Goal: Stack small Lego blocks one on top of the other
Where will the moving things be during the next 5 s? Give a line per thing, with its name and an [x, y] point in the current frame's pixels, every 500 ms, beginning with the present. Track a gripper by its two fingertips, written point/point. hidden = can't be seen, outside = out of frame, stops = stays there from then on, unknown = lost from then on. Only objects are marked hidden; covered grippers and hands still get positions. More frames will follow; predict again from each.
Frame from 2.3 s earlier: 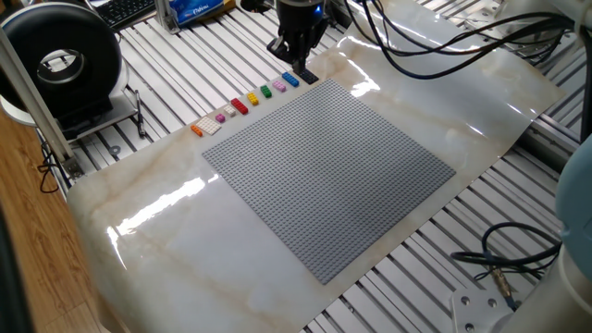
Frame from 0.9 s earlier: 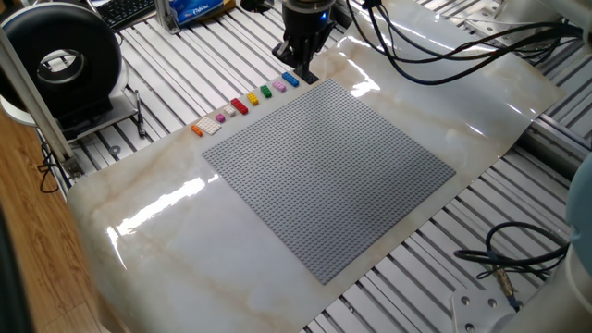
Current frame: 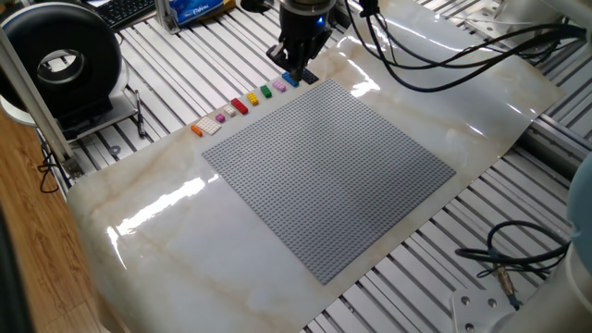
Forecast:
gripper: [295, 77]/[295, 77] [291, 78]/[291, 78] [290, 69]/[290, 69] [287, 62]/[287, 62] [288, 65]/[289, 64] [290, 56]/[290, 56] [293, 49]/[294, 49] [298, 52]/[298, 52] [293, 53]/[300, 50] [293, 58]/[302, 52] [296, 61]/[307, 54]

